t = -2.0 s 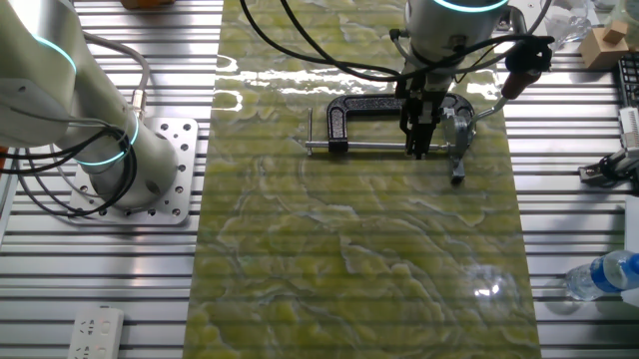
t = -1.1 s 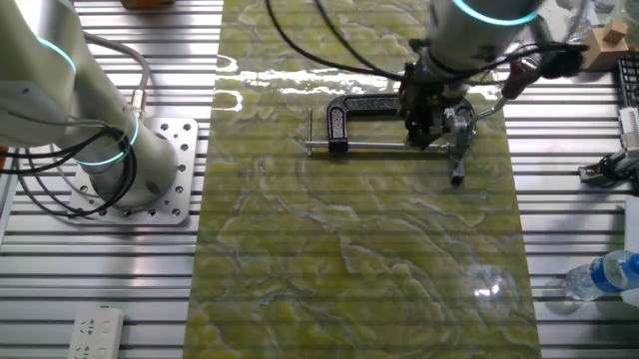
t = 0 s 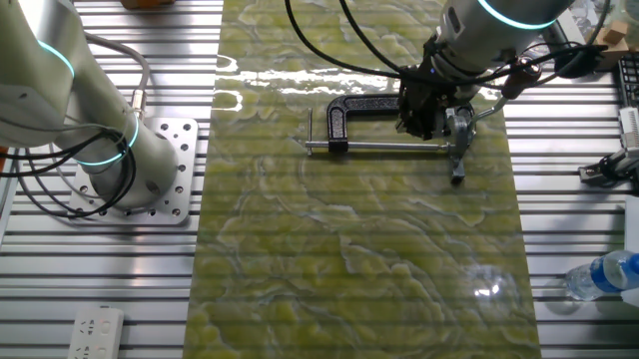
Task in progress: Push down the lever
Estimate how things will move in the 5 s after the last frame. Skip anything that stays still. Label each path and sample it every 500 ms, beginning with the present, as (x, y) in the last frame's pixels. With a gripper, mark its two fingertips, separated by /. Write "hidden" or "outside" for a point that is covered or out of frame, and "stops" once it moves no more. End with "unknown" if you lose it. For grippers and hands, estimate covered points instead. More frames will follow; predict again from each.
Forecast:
gripper: (403, 129)/(403, 129) (403, 131)/(403, 131) (402, 131)/(402, 131) (404, 131)/(404, 131) (417, 115)/(417, 115) (445, 86)/(445, 86) (452, 74)/(452, 74) (459, 59)/(459, 59) (461, 54)/(461, 54) (463, 57)/(463, 57) (482, 75)/(482, 75)

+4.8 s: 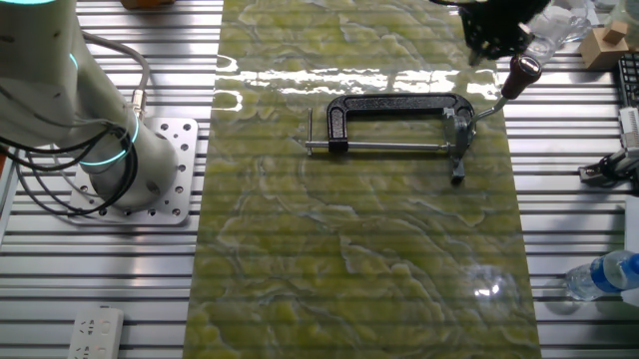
metal lever with red handle: (508, 89) (510, 97) (511, 107) (513, 120) (512, 138) (510, 154) (508, 170) (504, 183) (501, 189) (498, 194) (496, 196)
gripper: (473, 65)/(473, 65) (491, 86)/(491, 86) (493, 95)/(493, 95) (498, 114)/(498, 114) (504, 130)/(504, 130) (507, 145)/(507, 145) (507, 157)/(507, 157) (507, 169)/(507, 169) (500, 177)/(500, 177) (500, 186)/(500, 186) (499, 190)/(499, 190)

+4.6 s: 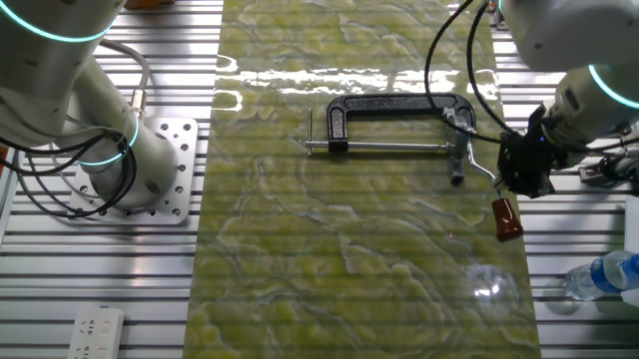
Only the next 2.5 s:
gripper: (499, 187)/(499, 187) (498, 191)/(498, 191) (498, 192)/(498, 192) (504, 168)/(504, 168) (490, 111)/(490, 111) (444, 94)/(444, 94)

